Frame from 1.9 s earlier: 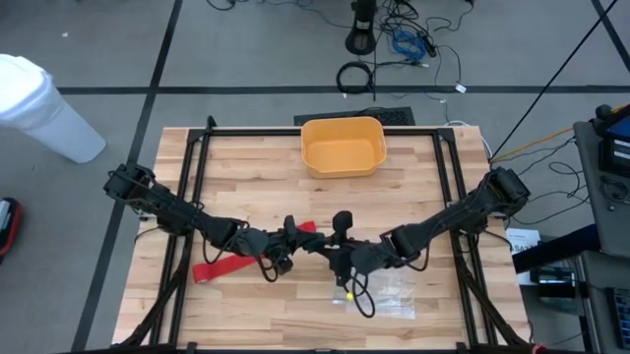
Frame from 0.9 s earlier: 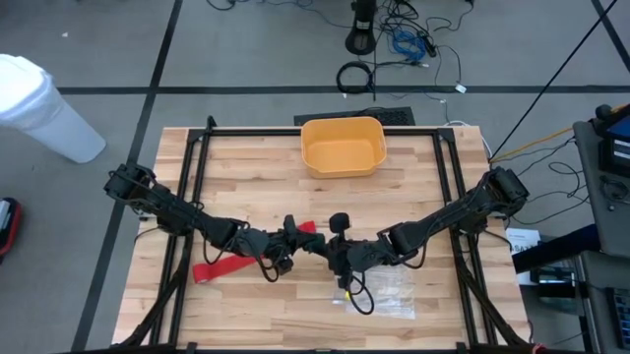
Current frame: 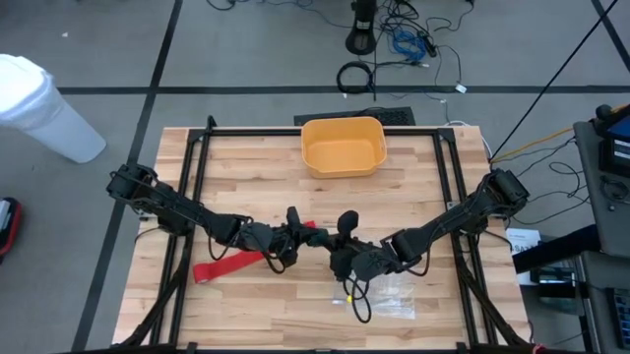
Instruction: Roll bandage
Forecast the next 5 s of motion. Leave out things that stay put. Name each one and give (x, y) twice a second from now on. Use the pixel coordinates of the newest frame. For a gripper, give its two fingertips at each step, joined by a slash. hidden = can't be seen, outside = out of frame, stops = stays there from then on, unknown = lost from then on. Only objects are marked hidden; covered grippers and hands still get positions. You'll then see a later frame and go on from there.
dark green bandage: (317, 237) (316, 244) (317, 252) (319, 254) (316, 257) (314, 263) (313, 271) (312, 278) (313, 278) (316, 271) (318, 269)
robot's left gripper: (319, 234)/(319, 235) (319, 242)/(319, 243) (320, 249)/(320, 250) (322, 245)/(322, 246) (320, 253)/(319, 254) (317, 258)/(317, 259) (317, 266)/(317, 267) (315, 275)/(315, 276) (317, 270)/(317, 270) (321, 252)/(321, 256) (325, 254)/(324, 256)
robot's right gripper: (317, 236)/(317, 236) (317, 240)/(317, 239) (323, 230)/(325, 221) (317, 258)/(318, 250) (312, 253)/(312, 252) (315, 258)/(315, 257) (312, 268)/(312, 268) (309, 276)/(309, 276) (309, 277)/(309, 277) (311, 269)/(311, 269) (338, 269)/(339, 260)

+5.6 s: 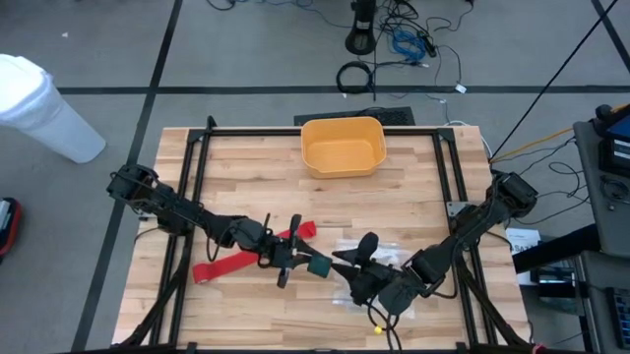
dark green bandage: (320, 265) (321, 262) (323, 255) (323, 255) (322, 259) (320, 264) (320, 264) (321, 257) (318, 243) (314, 227) (309, 210)
robot's left gripper: (324, 256)/(324, 259) (326, 250)/(326, 252) (326, 247)/(326, 250) (323, 231)/(322, 245) (318, 239)/(318, 252) (319, 254)/(317, 266) (318, 258)/(318, 259) (320, 250)/(320, 251) (322, 229)/(321, 230) (318, 218)/(318, 219) (306, 203)/(306, 204)
robot's right gripper: (330, 262)/(331, 252) (329, 265)/(330, 255) (325, 252)/(325, 250) (327, 252)/(327, 251) (326, 254)/(326, 254) (320, 256)/(320, 256) (319, 252)/(320, 251) (320, 253)/(321, 247) (357, 242)/(359, 232) (363, 249)/(366, 242) (359, 250)/(361, 243)

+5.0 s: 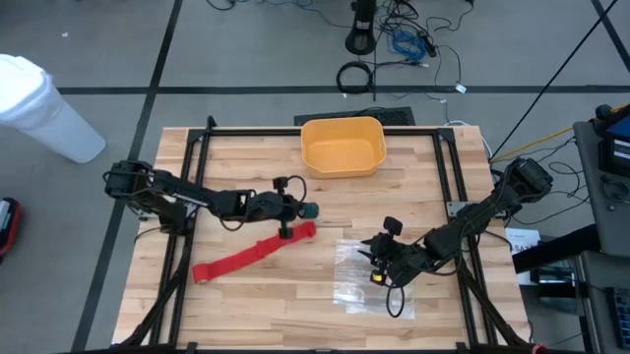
clear plastic bag: (366, 273) (366, 273) (366, 273) (367, 274) (368, 276) (363, 275) (357, 273) (352, 271) (352, 271) (356, 269) (350, 263)
robot's left gripper: (306, 203)/(306, 204) (293, 198)/(293, 198) (301, 195)/(302, 207) (306, 194)/(308, 206) (308, 199)/(309, 212) (314, 211)/(313, 224) (316, 214)/(315, 227) (321, 222)/(320, 236) (324, 219)/(322, 234) stops
robot's right gripper: (359, 250)/(361, 243) (355, 247)/(358, 240) (354, 248)/(356, 240) (353, 243)/(356, 236) (349, 242)/(352, 235) (345, 246)/(345, 243) (334, 237)/(334, 237) (355, 239)/(356, 234) (375, 257)/(377, 243) (377, 250)/(379, 244) (370, 241)/(370, 240)

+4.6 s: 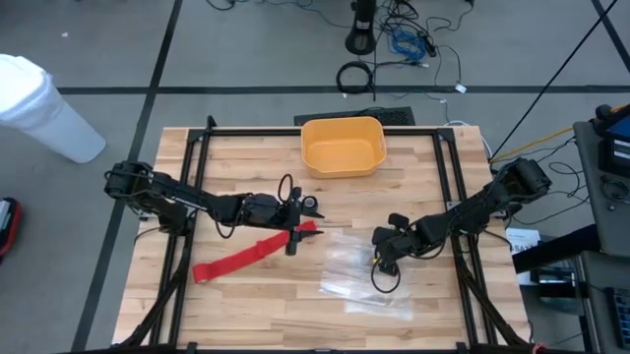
clear plastic bag: (357, 268) (347, 257) (341, 232) (343, 220) (343, 217) (346, 210) (348, 206) (347, 219) (346, 250) (345, 249) (340, 250)
robot's left gripper: (325, 217)/(324, 231) (325, 215)/(324, 229) (328, 215)/(328, 230) (330, 213)/(330, 228) (326, 208)/(327, 222) (326, 218)/(326, 218) (327, 220)/(327, 223) (324, 223)/(324, 223) (321, 227)/(321, 227) (321, 228)/(321, 228) (321, 235)/(321, 235)
robot's right gripper: (378, 250)/(378, 246) (366, 234)/(366, 234) (360, 213)/(360, 213) (357, 214)/(357, 214) (355, 210)/(355, 210) (349, 211)/(349, 211) (349, 211)/(349, 211) (340, 237)/(340, 233) (356, 253)/(357, 244) (348, 255)/(349, 248) (347, 251)/(347, 251)

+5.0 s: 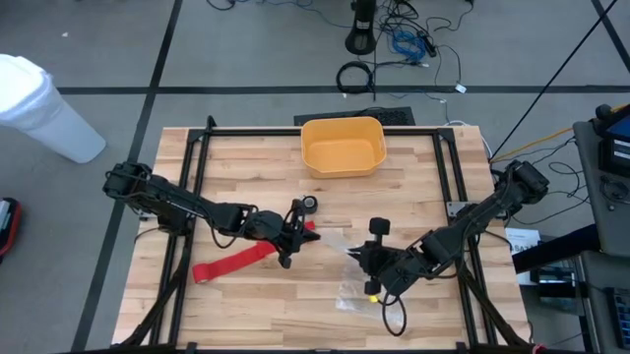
clear plastic bag: (340, 250) (332, 250) (326, 249) (326, 248) (327, 248) (327, 248) (331, 246) (336, 245) (331, 247) stops
robot's left gripper: (321, 235)/(321, 235) (326, 234)/(324, 245) (332, 237)/(327, 253) (338, 241)/(335, 254) (336, 244)/(334, 252) (335, 247)/(334, 248) (333, 245)/(333, 245) (331, 236)/(331, 236) (330, 239)/(329, 246) (332, 239)/(329, 253) (335, 240)/(333, 250)
robot's right gripper: (347, 251)/(347, 251) (345, 243)/(345, 243) (338, 243)/(338, 243) (330, 249)/(330, 249) (331, 245)/(331, 245) stops

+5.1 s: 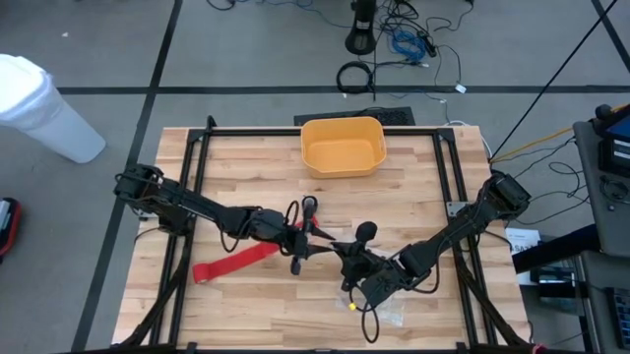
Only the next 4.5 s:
clear plastic bag: (329, 244) (329, 244) (331, 241) (334, 237) (335, 234) (336, 227) stops
robot's left gripper: (336, 238)/(334, 248) (335, 242)/(334, 243) (332, 239)/(331, 240) (332, 239)/(332, 240) (332, 240)/(332, 241) (332, 233)/(332, 234) (331, 229)/(331, 230) (331, 230)/(331, 231) stops
robot's right gripper: (330, 244)/(330, 244) (331, 244)/(331, 244) (337, 246)/(337, 246) (338, 251)/(339, 245) (331, 243)/(332, 236) (335, 235)/(335, 235) (333, 243)/(333, 243) (330, 239)/(332, 231) stops

